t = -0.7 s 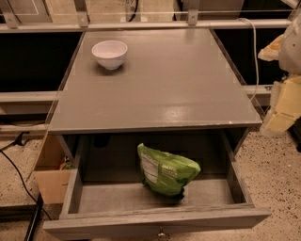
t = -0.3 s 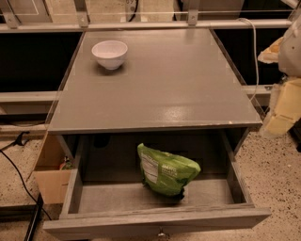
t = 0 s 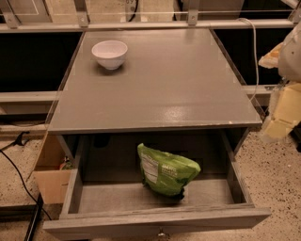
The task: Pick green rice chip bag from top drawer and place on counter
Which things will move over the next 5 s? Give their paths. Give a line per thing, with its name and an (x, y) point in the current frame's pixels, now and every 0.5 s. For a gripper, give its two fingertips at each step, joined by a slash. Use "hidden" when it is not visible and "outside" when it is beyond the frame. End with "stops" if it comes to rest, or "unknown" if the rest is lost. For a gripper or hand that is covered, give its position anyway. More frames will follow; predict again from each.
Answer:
green rice chip bag: (167, 171) (167, 171) (167, 171) (167, 171) (167, 171) (167, 171) (167, 171) (167, 171) (168, 169) (170, 166) (172, 162)
robot gripper with yellow fingers: (267, 140)/(260, 63) (253, 154)/(253, 78) (222, 169)/(241, 92) (206, 174)/(232, 100) (193, 186)/(220, 114) (183, 202)/(207, 132) (173, 198)/(196, 133) (170, 184)/(190, 138) (173, 172)/(185, 146) (178, 164)/(182, 153) (181, 158)/(184, 150)

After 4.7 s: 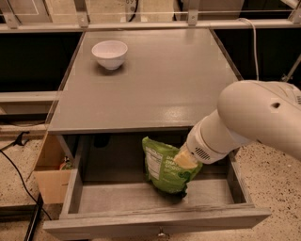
green rice chip bag: (170, 166) (174, 161) (177, 155) (181, 143) (186, 117) (192, 91) (193, 61) (195, 37) (194, 43) (197, 60) (204, 68)
robot gripper with yellow fingers: (179, 163)/(182, 155) (182, 156)/(185, 147) (185, 148)/(188, 140) (189, 132)/(192, 124) (194, 100)/(197, 92) (200, 67)/(202, 59) (202, 37)/(203, 29) (202, 15)/(204, 7) (202, 13)/(205, 3) (195, 25)/(205, 2) (193, 35)/(204, 13)

